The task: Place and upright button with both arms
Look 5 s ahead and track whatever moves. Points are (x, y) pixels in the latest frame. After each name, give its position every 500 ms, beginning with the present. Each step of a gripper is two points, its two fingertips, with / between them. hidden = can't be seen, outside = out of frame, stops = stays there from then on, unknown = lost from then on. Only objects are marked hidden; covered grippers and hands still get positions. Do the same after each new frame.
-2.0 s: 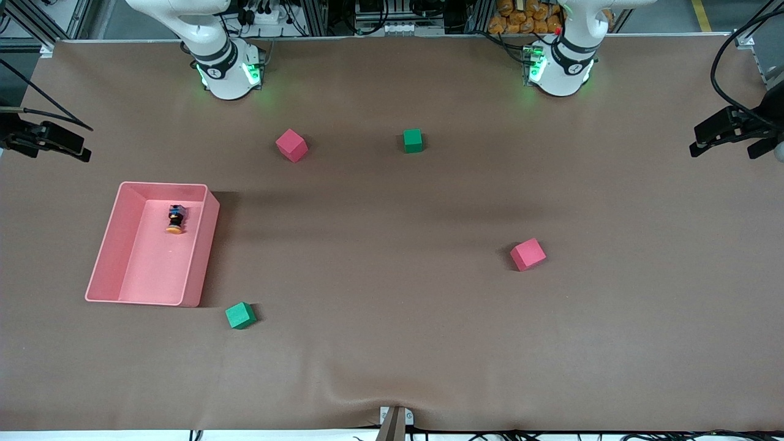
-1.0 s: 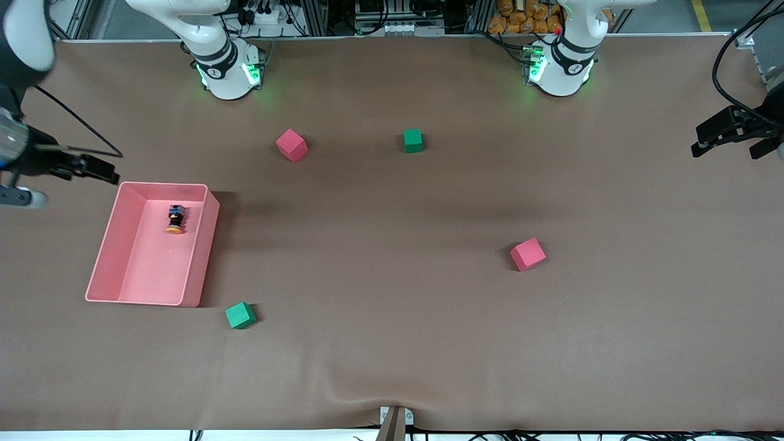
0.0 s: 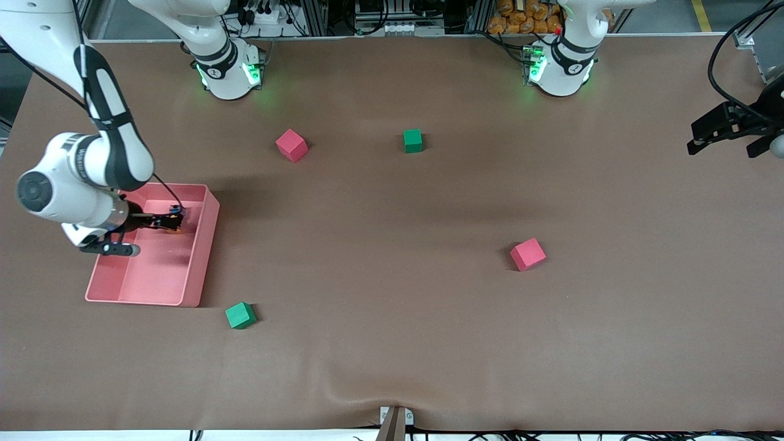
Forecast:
black push button with orange cap: (175, 218) (175, 218) (175, 218) (175, 218) (175, 218) (164, 224) (155, 228) (151, 230) hidden hidden hidden
robot's left gripper: (692, 151)/(747, 152) (698, 148)/(755, 149) (700, 148)/(756, 148) (700, 148)/(757, 148) stops
robot's right gripper: (141, 225)/(172, 227) (163, 218)/(192, 223) (167, 220)/(196, 224) (165, 219)/(194, 222) (175, 221)/(187, 222) (170, 228)/(178, 228) (145, 228)/(148, 228) (182, 236)/(185, 235) (272, 237)/(276, 235) (348, 233)/(352, 232) (388, 242)/(392, 242)

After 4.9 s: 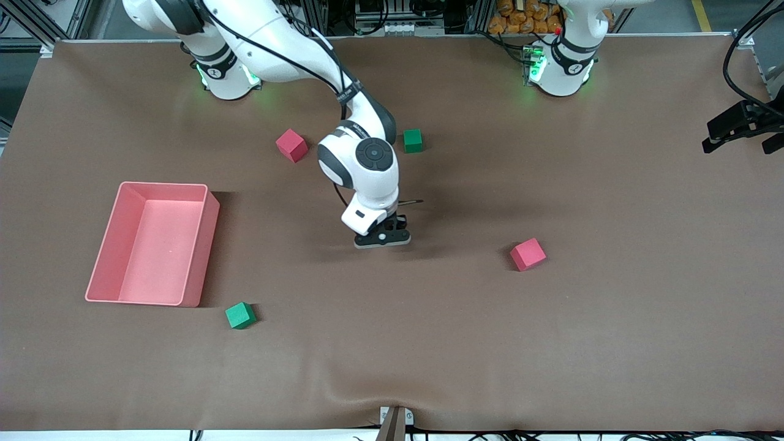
robot's left gripper: (707, 149)/(763, 148) (707, 149)/(763, 148) (707, 149)/(763, 148) (697, 151)/(751, 151) (665, 160)/(714, 162) (600, 163)/(643, 172) (530, 191)/(572, 198) (459, 225)/(497, 223) (412, 234)/(447, 231) (389, 234)/(422, 231) (391, 235)/(422, 233)
robot's right gripper: (379, 239)/(383, 239) (394, 243)/(409, 243) (377, 250)/(409, 252) (329, 256)/(367, 256) (235, 247)/(276, 233) (142, 207)/(186, 196) (69, 171)/(115, 169) (40, 156)/(91, 158) (34, 155)/(81, 158) (36, 140)/(85, 140) (32, 134)/(82, 132)

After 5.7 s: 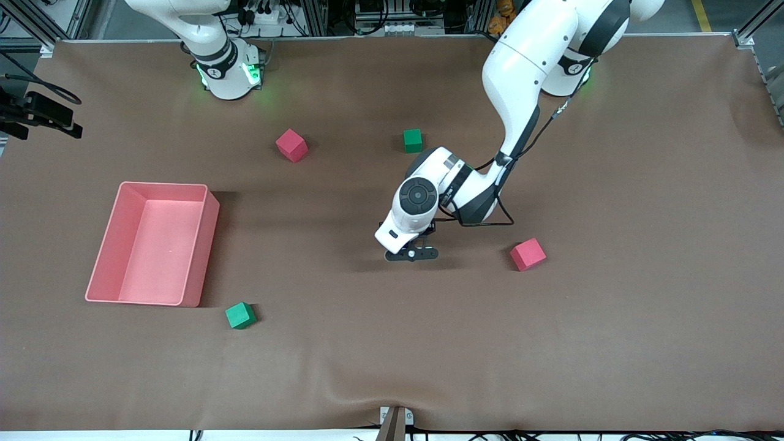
black push button with orange cap: hidden hidden hidden hidden (404, 249) (394, 241) (379, 220) (370, 210) (365, 203) (368, 204) (375, 208)
robot's left gripper: (394, 235)/(414, 234) (394, 237)/(414, 236) (398, 238)/(409, 237) (398, 240)/(409, 239) (395, 243)/(406, 239) (385, 242)/(395, 236) (371, 217)/(381, 211) (360, 214)/(371, 210) (358, 207)/(369, 204) (370, 214)/(380, 211) (373, 216)/(384, 213)
robot's right gripper: (29, 135)/(79, 133) (5, 134)/(53, 137) (25, 141)/(73, 144) stops

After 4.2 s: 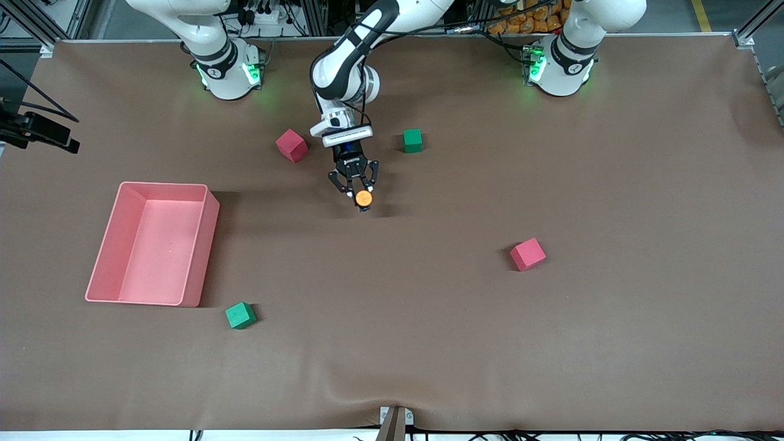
black push button with orange cap: (364, 201) (370, 205) (377, 210) stops
robot's left gripper: (358, 207)/(370, 204) (370, 215)/(381, 212) (376, 218)/(387, 214) (380, 220)/(390, 216) (370, 219)/(397, 210) (366, 209)/(395, 199) (360, 189)/(391, 178) (372, 171)/(405, 158) (411, 173)/(450, 157) (456, 179)/(501, 167) (548, 172)/(596, 166)

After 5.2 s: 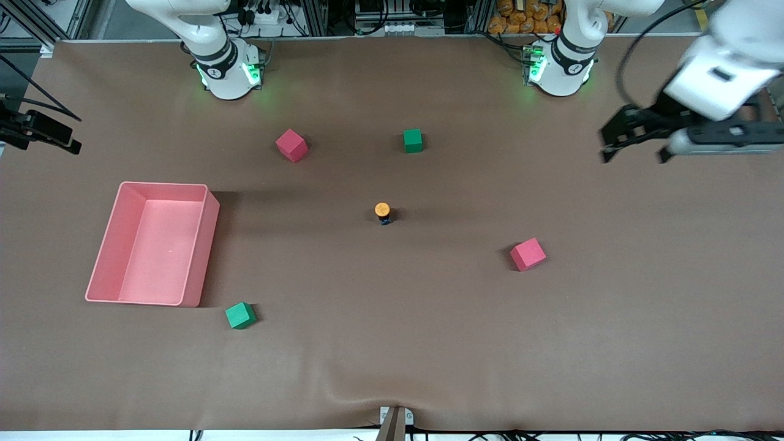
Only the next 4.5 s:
robot's left gripper: (603, 160)/(655, 159) (654, 136)/(709, 142) (666, 134)/(719, 142) (705, 151)/(760, 163) (700, 154)/(755, 161) (695, 153)/(749, 160) (687, 152)/(741, 157) (656, 150)/(710, 151) (674, 153)/(726, 150) (673, 156)/(724, 153)

